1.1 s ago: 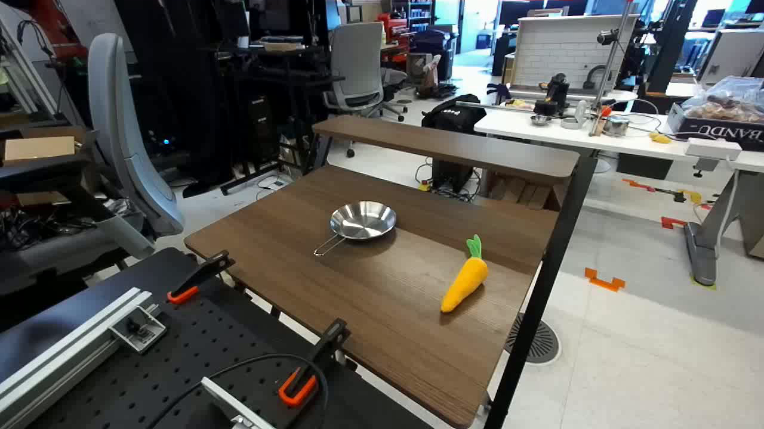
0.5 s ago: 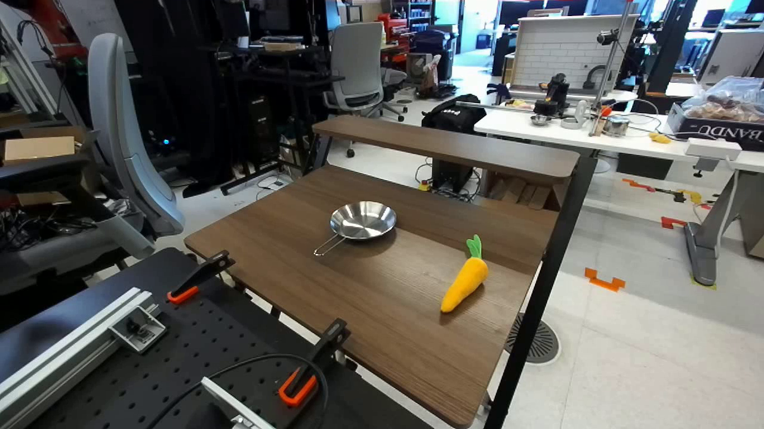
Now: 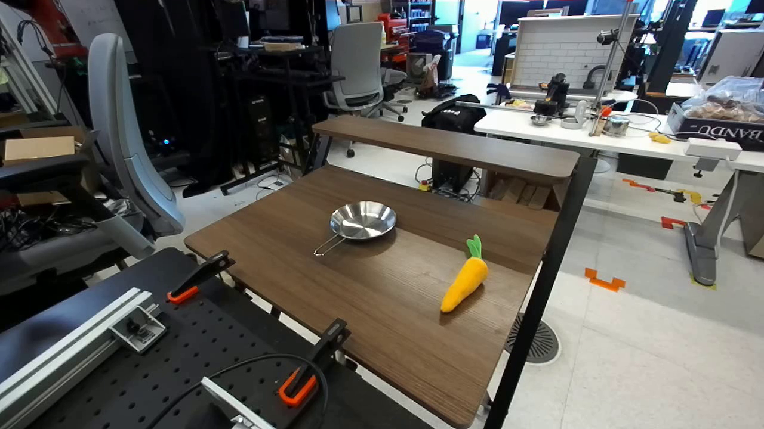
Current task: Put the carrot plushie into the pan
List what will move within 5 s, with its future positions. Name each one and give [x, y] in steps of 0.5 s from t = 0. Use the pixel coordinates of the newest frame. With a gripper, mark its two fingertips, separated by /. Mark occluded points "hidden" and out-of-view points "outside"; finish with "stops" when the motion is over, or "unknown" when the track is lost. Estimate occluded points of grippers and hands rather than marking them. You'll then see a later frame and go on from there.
gripper: [239, 32]/[191, 35] [239, 32]/[191, 35] [243, 55]/[196, 54] [273, 133]/[229, 118] [315, 204]/[271, 177] [380, 217]/[333, 193] [434, 231]/[382, 212] [483, 246]/[425, 227] [493, 256]/[438, 238] [489, 275]/[437, 258] [478, 289]/[442, 277]

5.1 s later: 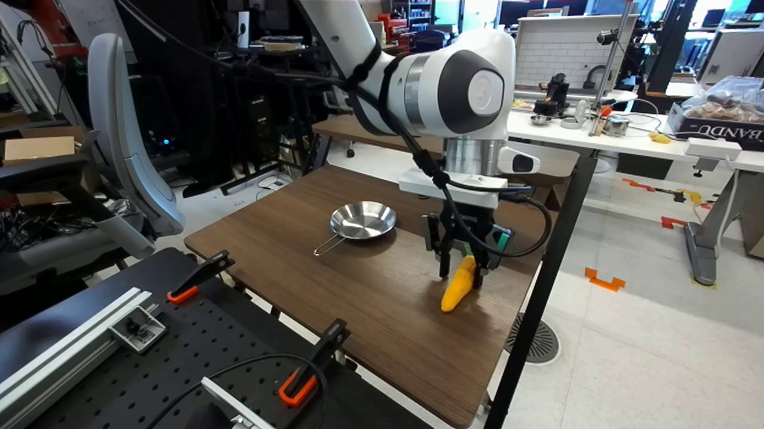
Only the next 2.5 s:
orange carrot plushie with green leaves: [461, 278] [450, 264] [422, 226] [389, 198] [363, 198] [365, 211]
gripper: [476, 289]/[444, 278] [459, 274]/[451, 272] [429, 234]/[424, 234] [396, 197]/[391, 196] [371, 198]/[361, 198] [375, 201]/[342, 199]

